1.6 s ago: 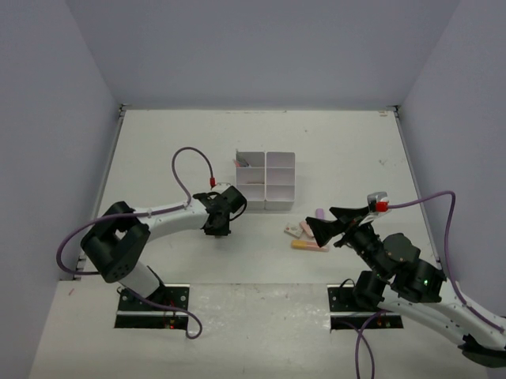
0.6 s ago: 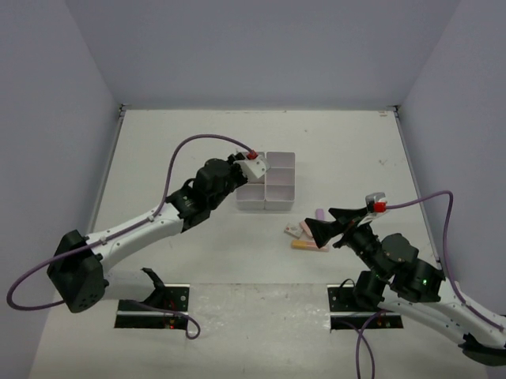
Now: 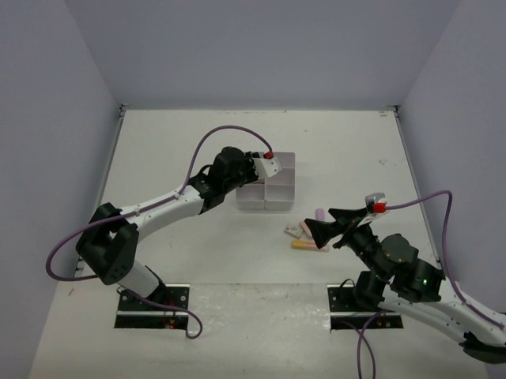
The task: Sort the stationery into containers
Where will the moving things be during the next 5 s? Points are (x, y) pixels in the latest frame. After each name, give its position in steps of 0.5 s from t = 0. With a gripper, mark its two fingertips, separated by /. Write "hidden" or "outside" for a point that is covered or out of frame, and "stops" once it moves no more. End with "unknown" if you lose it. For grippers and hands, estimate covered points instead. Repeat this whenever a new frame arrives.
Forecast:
robot's left gripper: (251, 160)/(253, 165) (252, 168)/(254, 173) (251, 167)/(255, 175) (239, 158)/(254, 181) (173, 169)/(205, 173) (166, 188)/(198, 192) (174, 189)/(204, 196) (180, 190)/(209, 198) (181, 190)/(210, 199) stops
robot's right gripper: (306, 218)/(328, 209) (306, 219)/(328, 209) (306, 219)/(328, 209) (305, 218)/(328, 209) (292, 221)/(315, 213) (289, 219)/(302, 213) (286, 234)/(298, 224) (285, 235)/(296, 224) (282, 233)/(292, 224) (279, 235)/(289, 226) (279, 231)/(291, 219)

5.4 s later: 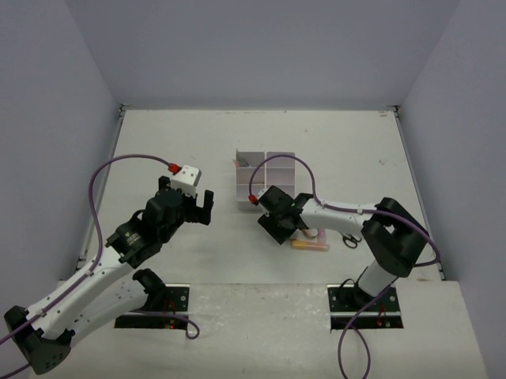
small white eraser: hidden (291, 229) hidden hidden hidden hidden hidden (259, 196) stops
robot's right gripper: (279, 238)/(289, 228) (278, 227)/(284, 221) (264, 215)/(269, 208) (244, 196)/(247, 188) (244, 193)/(247, 185) (243, 195)/(249, 183) (250, 189)/(264, 172) (294, 198)/(319, 193) (307, 209)/(326, 208) (319, 211)/(329, 211) (316, 212)/(321, 212)

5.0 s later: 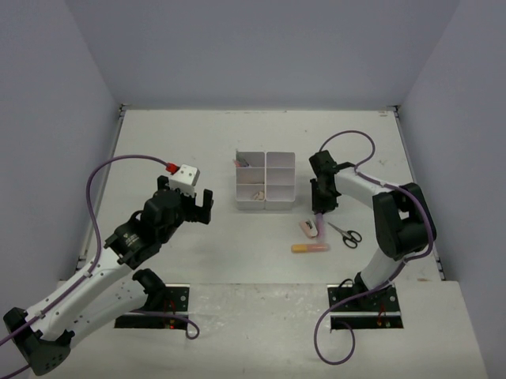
purple highlighter: (320, 226) (321, 220) (324, 199) (310, 158) (290, 136) (282, 143) (278, 150) hidden hidden hidden hidden
robot's left gripper: (183, 191)/(212, 200) (183, 191)/(212, 200) (183, 191)/(212, 200) (184, 191)/(212, 200) (184, 191)/(213, 201) (186, 192)/(214, 202) (186, 192)/(215, 202) (186, 192)/(215, 202) (186, 192)/(215, 202) (168, 189)/(199, 194) (162, 188)/(194, 191)
robot's right gripper: (316, 212)/(322, 212) (319, 205)/(323, 205) (324, 185)/(329, 185) (315, 144)/(319, 143) (291, 121)/(295, 120) (282, 125)/(286, 124) (278, 135)/(282, 134) (277, 140)/(282, 139) (279, 145)/(300, 140) (265, 230)/(285, 212) (290, 261)/(301, 238)

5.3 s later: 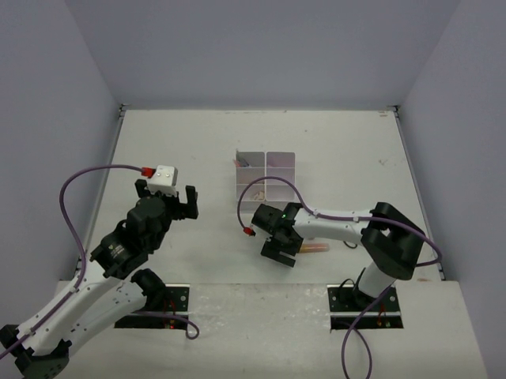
orange highlighter: (310, 248) (313, 252) (316, 253) (316, 253) (316, 253) (317, 254) (306, 242) (294, 182) hidden hidden hidden
robot's right gripper: (292, 261)/(300, 239) (294, 256)/(295, 251) (290, 254)/(294, 241) (300, 262)/(307, 239) (313, 268)/(314, 245) (311, 257)/(311, 252) (295, 246)/(295, 240) (280, 164)/(285, 159) (290, 133)/(296, 133) (286, 137)/(293, 138) (285, 145)/(291, 147)

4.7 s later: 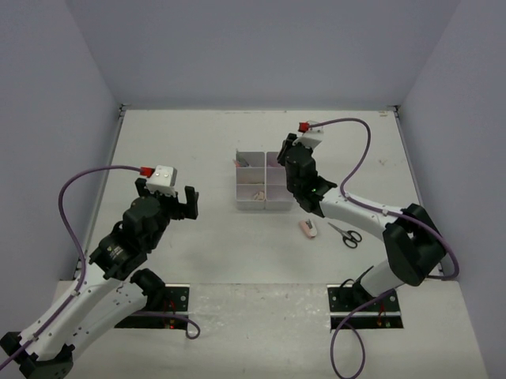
pink mini stapler: (308, 229) (308, 229) (308, 229) (308, 229) (308, 229) (308, 229) (307, 228) hidden (287, 214) (286, 213) (283, 212)
robot's left gripper: (166, 187)/(197, 192) (166, 187)/(197, 192) (166, 187)/(197, 192) (166, 187)/(197, 192) (167, 187)/(198, 193) (168, 187)/(198, 193) (168, 187)/(198, 193) (182, 188)/(210, 194) (261, 212)/(277, 222) (270, 209)/(284, 217) (277, 209)/(285, 213)
robot's right gripper: (286, 141)/(292, 142) (284, 149)/(290, 150) (280, 147)/(308, 151) (301, 184)/(325, 182) (294, 218)/(317, 215) (294, 228)/(318, 224) (301, 230)/(310, 229) (289, 229)/(297, 225) (281, 219)/(289, 212) (282, 219)/(290, 212) (276, 221)/(284, 214)

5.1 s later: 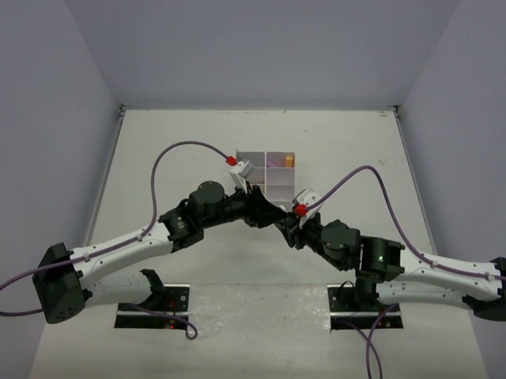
pink mini stapler: (283, 212) (280, 206) (280, 184) (288, 168) hidden hidden hidden (275, 182) stops
robot's left gripper: (279, 210)/(286, 213) (281, 207)/(285, 210) (272, 173)/(277, 178) (290, 169)/(292, 176) (288, 170)/(290, 177) (287, 170)/(289, 179) (283, 165)/(290, 188) (224, 167)/(251, 177) (178, 185)/(207, 194) (177, 198)/(204, 208) (178, 198)/(204, 210)
robot's right gripper: (275, 221)/(283, 214) (274, 221)/(287, 211) (295, 228)/(322, 217) (307, 226)/(334, 218) (309, 226)/(335, 218) (309, 226)/(335, 218) (308, 226)/(335, 218) (313, 215)/(341, 217) (327, 222)/(348, 228) (327, 236)/(346, 244) (328, 235)/(347, 243)

